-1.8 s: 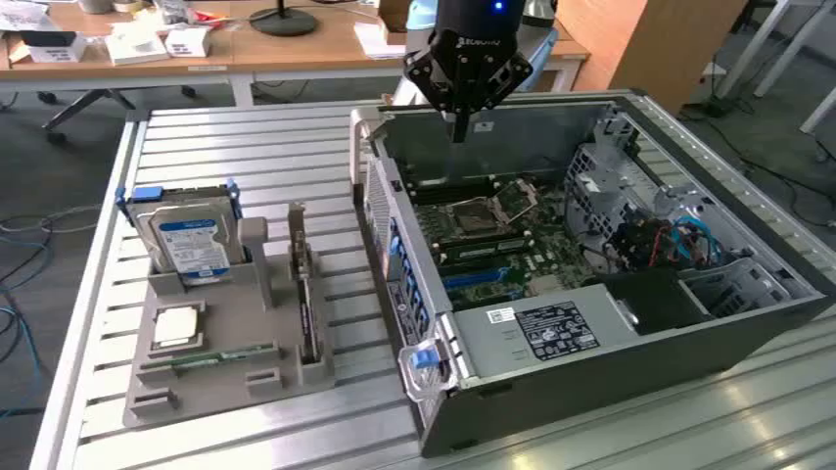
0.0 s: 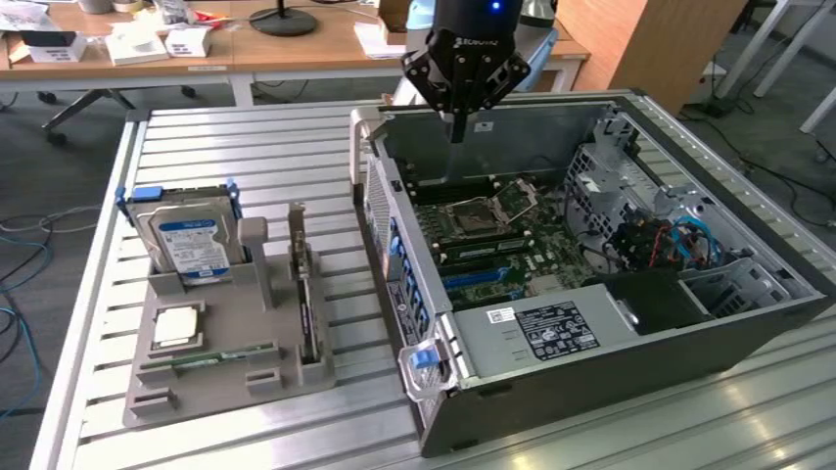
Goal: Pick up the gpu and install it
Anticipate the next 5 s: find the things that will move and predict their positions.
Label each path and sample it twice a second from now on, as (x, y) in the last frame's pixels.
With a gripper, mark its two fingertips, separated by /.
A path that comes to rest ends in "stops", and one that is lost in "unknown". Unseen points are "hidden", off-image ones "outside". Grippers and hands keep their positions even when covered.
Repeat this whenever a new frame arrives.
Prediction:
gripper: (453, 137)/(453, 137) (444, 138)/(444, 138) (431, 139)/(431, 139) (414, 141)/(413, 141) (395, 144)/(394, 144) (377, 146)/(376, 146) (363, 147)/(362, 148) (350, 149)/(350, 149) (336, 151)/(335, 151) (319, 153)/(319, 153) (304, 154)/(304, 154)

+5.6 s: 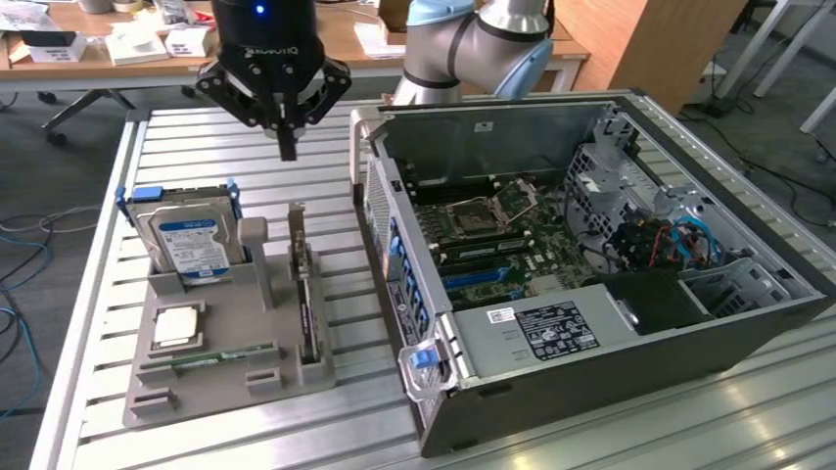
gripper: (290, 156)/(289, 156) (286, 157)/(285, 157) (284, 157)/(284, 157) (284, 159)/(284, 159) (285, 165)/(284, 165) (285, 173)/(284, 173) (285, 183)/(284, 183) (284, 192)/(283, 192) (282, 200)/(282, 200) (280, 208)/(280, 208) (278, 214)/(278, 214)

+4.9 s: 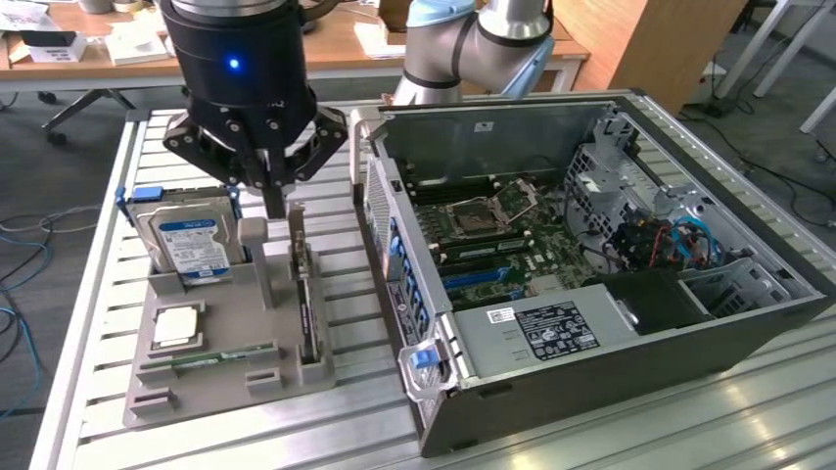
gripper: (279, 213)/(278, 213) (278, 215)/(277, 215) (278, 215)/(277, 215) (278, 215)/(277, 215) (282, 215)/(273, 216) (293, 214)/(262, 216) (300, 212)/(255, 216) stops

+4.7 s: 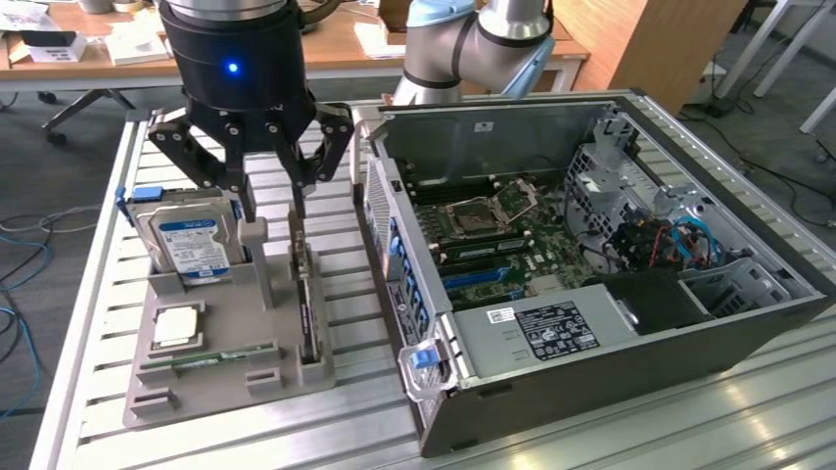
gripper: (300, 214)/(255, 217) (301, 221)/(257, 224) (302, 228)/(258, 231) (303, 235)/(260, 238) (304, 241)/(262, 244) (305, 248)/(263, 251) (306, 254)/(265, 257) (306, 260)/(267, 262) (307, 266)/(268, 268) (308, 271)/(269, 274) (309, 277)/(271, 279)

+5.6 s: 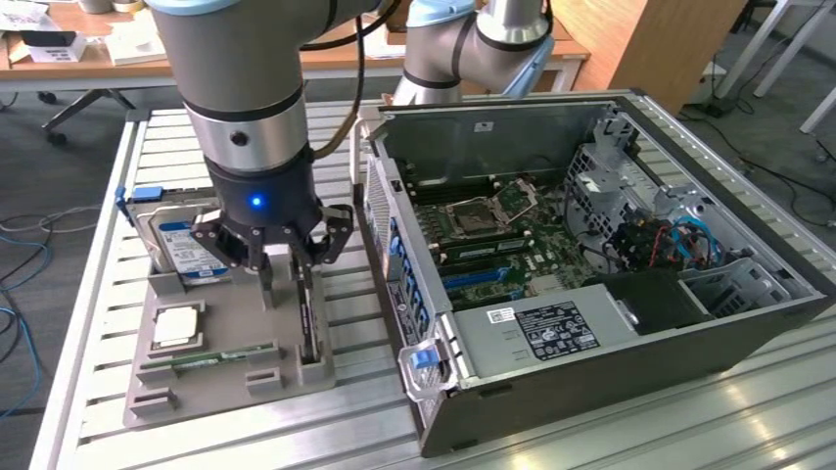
gripper: (310, 282)/(272, 284) (310, 282)/(273, 284) (316, 281)/(279, 283) (316, 282)/(279, 284) (317, 286)/(280, 288) (317, 290)/(281, 292) (320, 289)/(284, 291) (321, 292)/(285, 293) stops

